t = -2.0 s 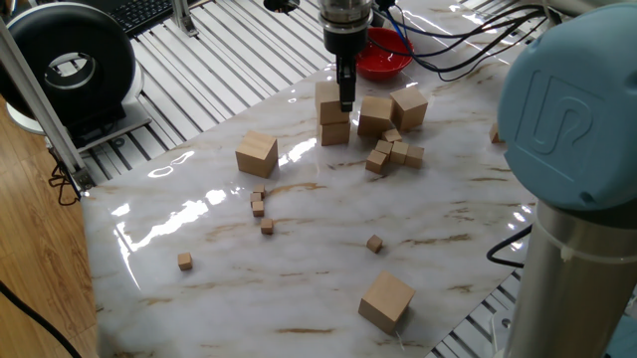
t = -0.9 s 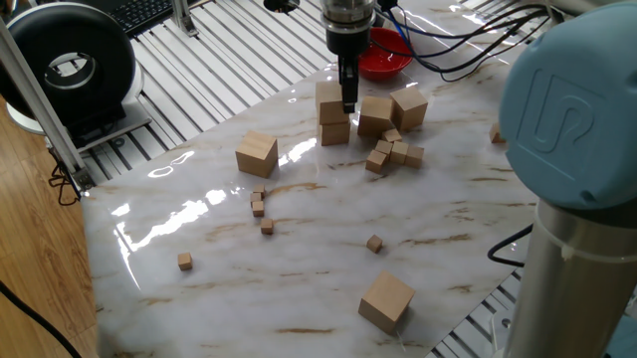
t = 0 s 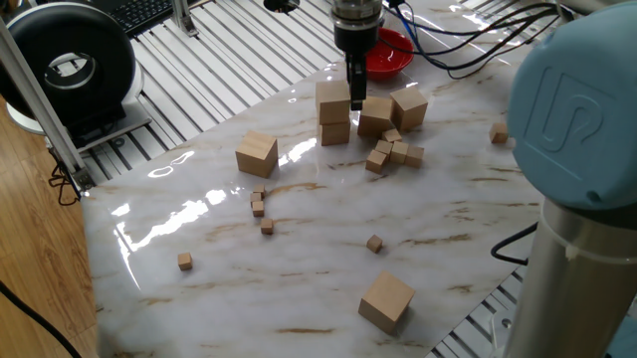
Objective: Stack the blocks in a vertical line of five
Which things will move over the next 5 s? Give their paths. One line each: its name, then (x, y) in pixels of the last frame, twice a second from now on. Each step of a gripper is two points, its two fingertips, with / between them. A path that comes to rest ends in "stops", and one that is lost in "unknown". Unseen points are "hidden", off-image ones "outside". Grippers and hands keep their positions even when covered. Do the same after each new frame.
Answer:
gripper: (355, 110)/(353, 86) (364, 109)/(360, 81) (375, 107)/(369, 78) (380, 104)/(373, 75) (389, 98)/(382, 69) (381, 101)/(375, 74) (384, 101)/(380, 78) (390, 100)/(385, 76) (390, 99)/(385, 75) (381, 104)/(379, 78) (364, 106)/(365, 81)

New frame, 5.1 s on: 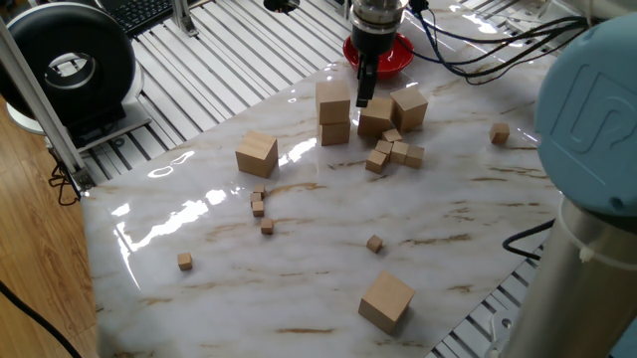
large wooden cube: (375, 116) (375, 116) (375, 116) (375, 116) (375, 116) (375, 116) (376, 116) (378, 115) (379, 99) (381, 83) (383, 74)
gripper: (362, 106)/(364, 81) (360, 110)/(363, 83) (367, 115)/(370, 86) (371, 119)/(374, 91) (371, 122)/(374, 95) (371, 125)/(374, 100) (371, 125)/(375, 108) (376, 121)/(380, 107) (377, 108)/(381, 93) (377, 93)/(379, 76) (379, 84)/(381, 67)

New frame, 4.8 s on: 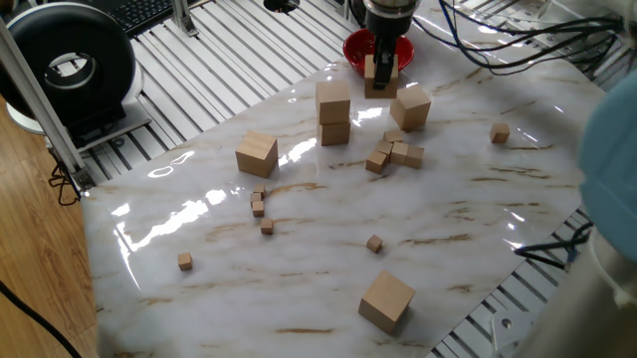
large wooden cube: (381, 77) (386, 69) (390, 62) (392, 60) (393, 60) (392, 61) (377, 61) (363, 61) (355, 63) (346, 62) (335, 65)
gripper: (378, 88)/(379, 71) (381, 80)/(382, 63) (387, 73)/(387, 56) (390, 71)/(390, 55) (389, 70)/(389, 55) (392, 72)/(393, 57) (376, 71)/(378, 57) (363, 70)/(365, 58) (356, 72)/(357, 59) (345, 71)/(347, 57) (332, 70)/(334, 59)

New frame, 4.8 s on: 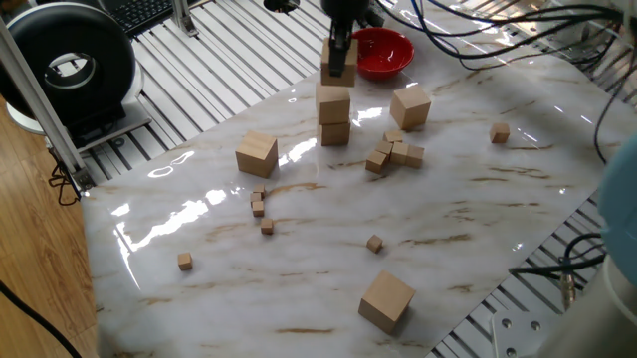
large wooden cube: (338, 63) (331, 68) (326, 69) (323, 67) (316, 64) (313, 62) (314, 60) (316, 59) (322, 65) (330, 68) (334, 71)
gripper: (338, 71)/(340, 59) (324, 75)/(327, 64) (326, 77)/(325, 67) (323, 77)/(321, 61) (315, 73)/(316, 57) (308, 72)/(309, 58) (312, 64)/(313, 51) (313, 65)/(314, 53) (319, 71)/(321, 60) (330, 75)/(330, 64) (333, 78)/(332, 67)

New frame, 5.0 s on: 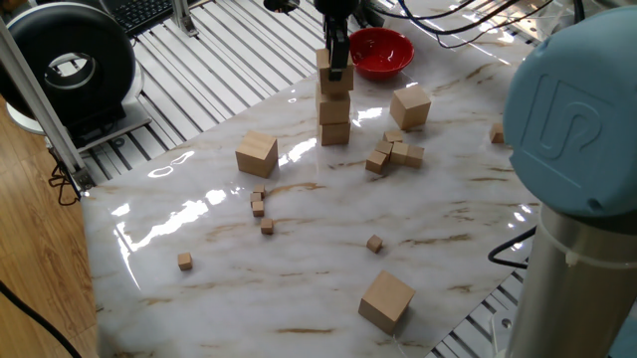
gripper: (333, 78)/(332, 67) (328, 78)/(326, 67) (328, 78)/(325, 67) (332, 81)/(329, 70) (334, 83)/(330, 72) (333, 83)/(330, 72) (334, 85)/(330, 71) (332, 86)/(328, 71) (334, 86)/(329, 71) (336, 88)/(330, 71) (338, 91)/(329, 66)

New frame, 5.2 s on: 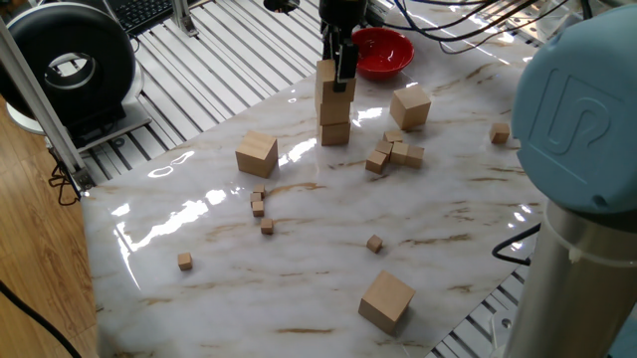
gripper: (338, 91)/(328, 65) (337, 93)/(326, 66) (339, 90)/(329, 62) (340, 84)/(330, 54) (338, 79)/(329, 50) (344, 64)/(344, 60) (351, 50)/(351, 49) (327, 38)/(327, 38) (329, 39)/(329, 39) (331, 43)/(332, 43) (331, 46)/(331, 46)

